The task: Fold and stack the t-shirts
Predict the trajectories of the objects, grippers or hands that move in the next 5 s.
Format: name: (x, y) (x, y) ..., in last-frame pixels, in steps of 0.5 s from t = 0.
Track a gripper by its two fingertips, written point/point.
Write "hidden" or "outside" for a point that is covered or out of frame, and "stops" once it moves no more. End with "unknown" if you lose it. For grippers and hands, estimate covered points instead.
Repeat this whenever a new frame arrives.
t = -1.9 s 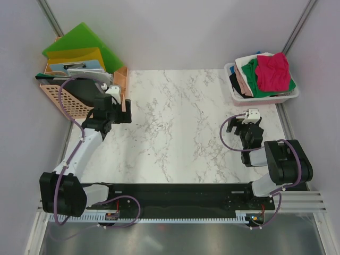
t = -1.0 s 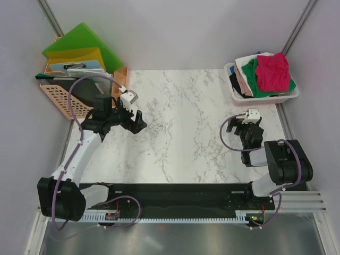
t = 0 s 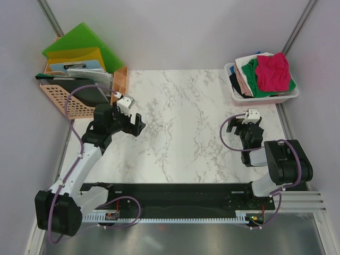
robot's left gripper: (130, 116)/(145, 124) (123, 122)/(138, 128) (118, 103)/(135, 111) (117, 105)/(134, 111) (131, 88)/(148, 97) (136, 97)/(152, 104) (127, 89)/(144, 97) (127, 94)/(144, 103) (129, 96)/(145, 105) (131, 98)/(147, 106) (133, 100)/(148, 109)
robot's right gripper: (229, 119)/(246, 119) (229, 119)/(246, 119) (228, 119)/(245, 118) (242, 73)/(262, 70) (251, 65)/(270, 63) (245, 87)/(262, 87) (256, 70)/(272, 72) (263, 77)/(275, 78) (258, 79)/(275, 81) (259, 76)/(275, 79) (262, 74)/(274, 76)

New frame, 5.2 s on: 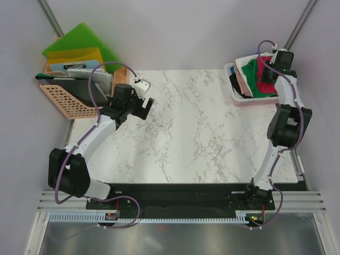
red t-shirt: (271, 74) (262, 82) (237, 93) (212, 105) (193, 131) (188, 141) stops
robot's left gripper: (134, 101)/(149, 110) (135, 105)/(150, 114) (135, 107)/(150, 116) (135, 104)/(149, 114) (134, 104)/(149, 114) (135, 105)/(149, 115) (135, 107)/(150, 116) stops
robot's right gripper: (262, 79)/(267, 80) (261, 79)/(261, 79) (254, 76)/(254, 76) (228, 91)/(228, 91) (216, 108)/(227, 95) (214, 128)/(225, 121) (196, 132)/(203, 126) (188, 133)/(194, 127) (191, 131)/(191, 131) (190, 116)/(191, 115) (187, 128)/(191, 124)

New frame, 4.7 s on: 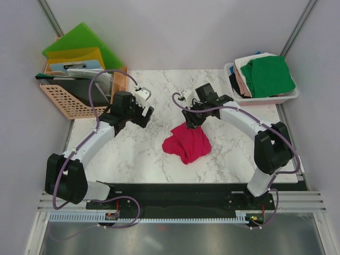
red t-shirt: (188, 141) (188, 141) (188, 141) (201, 122) (208, 106) (178, 118) (209, 97) (207, 101) (186, 125) (206, 131) (206, 133)
robot's right gripper: (187, 127)/(191, 123) (188, 131)/(192, 126) (192, 130)/(192, 130) (205, 73)/(205, 73) (212, 74)/(212, 74) (185, 93)/(185, 93) (217, 61)/(217, 61) (195, 77)/(195, 77) (209, 75)/(218, 69) (215, 86)/(232, 77) (196, 132)/(205, 124)

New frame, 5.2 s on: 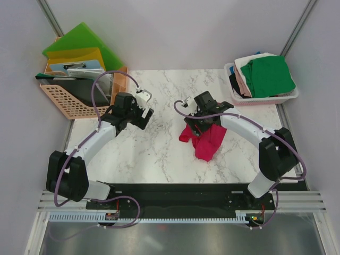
red t-shirt: (206, 134) (205, 135) (205, 133) (207, 123) (229, 118) (231, 118) (213, 115) (197, 106) (193, 105) (196, 109) (199, 112)
robot's left gripper: (134, 111)/(148, 121) (134, 111)/(148, 121) (134, 111)/(148, 121) (135, 112)/(149, 122) (135, 113)/(149, 122) (137, 114)/(150, 124) (136, 114)/(150, 124) (136, 114)/(150, 124) (137, 115)/(150, 126) (151, 121)/(161, 130) (166, 127)/(171, 131)
robot's right gripper: (194, 134)/(202, 126) (185, 128)/(193, 120) (192, 118)/(192, 118) (196, 66)/(196, 66) (276, 37)/(276, 37) (237, 49)/(237, 49) (174, 57)/(174, 57) (202, 39)/(202, 39) (241, 59)/(256, 53) (226, 98)/(241, 90) (224, 105)/(237, 97)

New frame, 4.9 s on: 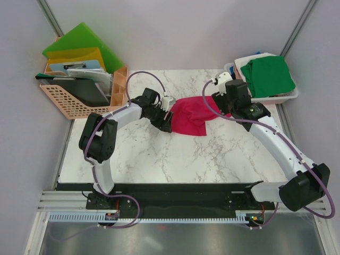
robot's left gripper: (165, 127)/(172, 132) (169, 132)/(170, 133) (172, 129)/(177, 134) (172, 125)/(177, 130) (180, 128)/(185, 134) (187, 128)/(187, 128) (186, 129)/(188, 131) (193, 132)/(196, 136) (200, 132)/(205, 139) (199, 135)/(204, 142) (201, 133)/(203, 137)
robot's right gripper: (224, 105)/(237, 97) (223, 110)/(236, 102) (222, 110)/(235, 102) (222, 110)/(235, 102) (220, 111)/(234, 103) (221, 114)/(234, 106) (221, 114)/(234, 106) (221, 115)/(234, 107) (229, 113)/(243, 106) (244, 102)/(260, 97) (247, 106)/(263, 102)

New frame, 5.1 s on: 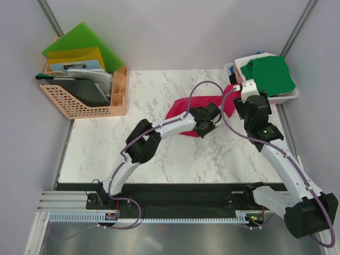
red t-shirt: (201, 110) (201, 105) (162, 110) (133, 117) (133, 119) (133, 119) (133, 120) (141, 120) (150, 120) (172, 122) (191, 124)
robot's left gripper: (202, 135)/(202, 135) (195, 117)/(195, 117) (92, 69)/(92, 69) (100, 84)/(100, 84) (104, 94)/(104, 94) (104, 98)/(104, 98) (105, 102)/(105, 102) (106, 105)/(106, 105) (108, 106)/(108, 106) (119, 110)/(119, 110) (128, 110)/(128, 110)
robot's right gripper: (246, 106)/(263, 102) (250, 108)/(266, 104) (248, 109)/(264, 105) (238, 113)/(253, 108) (192, 119)/(200, 111) (157, 113)/(164, 104) (155, 120)/(162, 112) (153, 123)/(157, 119) (163, 121)/(163, 121) (220, 81)/(220, 81) (225, 100)/(239, 94)

